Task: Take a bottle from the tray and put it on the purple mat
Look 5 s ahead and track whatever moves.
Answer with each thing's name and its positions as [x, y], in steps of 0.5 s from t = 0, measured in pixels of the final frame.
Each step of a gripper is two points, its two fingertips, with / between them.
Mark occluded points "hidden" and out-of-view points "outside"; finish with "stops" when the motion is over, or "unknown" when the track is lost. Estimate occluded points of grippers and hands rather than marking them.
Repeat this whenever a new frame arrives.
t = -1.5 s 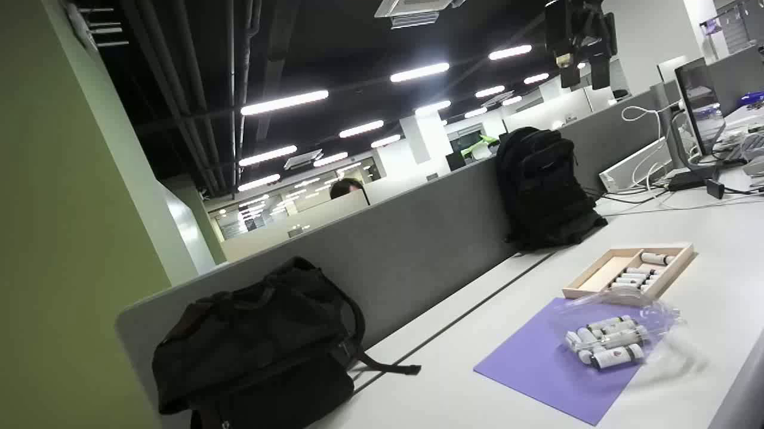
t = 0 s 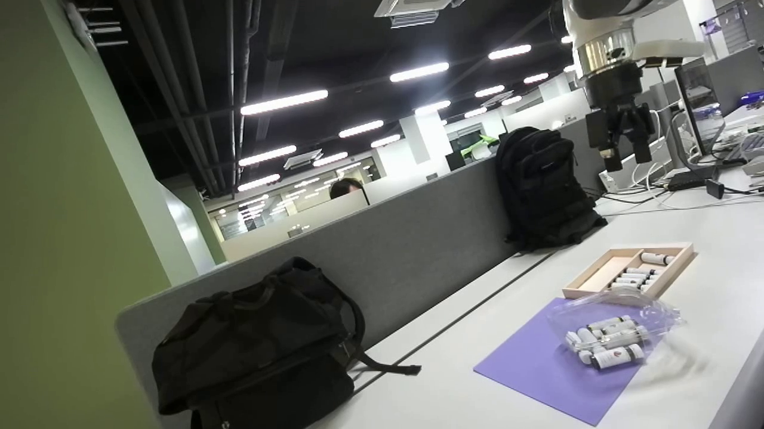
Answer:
gripper: [642, 162]/[615, 170] [643, 166]/[616, 174] [603, 170]/[585, 180] [585, 191]/[570, 202] [588, 196]/[573, 207] [610, 243]/[596, 254] [626, 278]/[613, 292] [626, 285]/[615, 299] [615, 277]/[600, 284] [631, 266]/[614, 271] [635, 267]/[619, 277]

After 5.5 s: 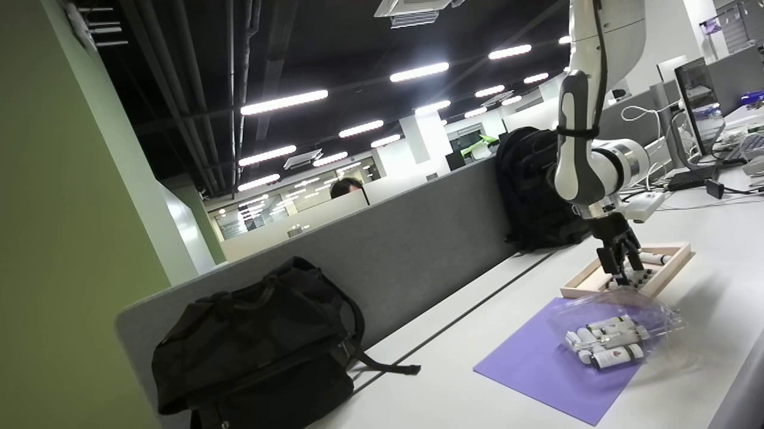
gripper: [637, 269]/[625, 285] [637, 265]/[628, 284] [624, 266]/[616, 286] [621, 264]/[617, 286] [624, 268]/[619, 291] [623, 274]/[620, 288] [619, 275]/[617, 280] [621, 273]/[617, 282] [628, 271]/[619, 289] [623, 274]/[612, 292] [621, 278]/[610, 292]

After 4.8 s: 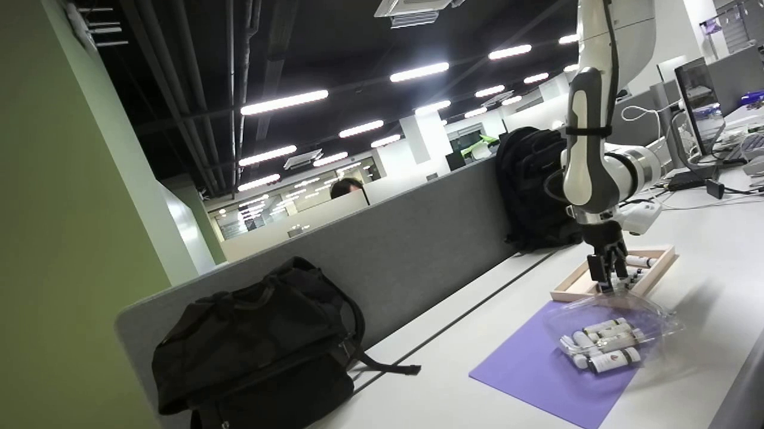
small white bottle with dark cap: [611, 287] [614, 287] [617, 287] [617, 287] [611, 280] [587, 259] [537, 249] [523, 272] [527, 291] [530, 309] [529, 313]
gripper: [620, 276]/[609, 292] [625, 277]/[613, 292] [631, 278]/[618, 294] [641, 284]/[630, 297] [636, 287]/[631, 293] [610, 274]/[610, 274] [554, 264]/[554, 264] [539, 291]/[539, 291] [544, 314]/[544, 314] [548, 318]/[544, 322] [554, 312]/[540, 319]

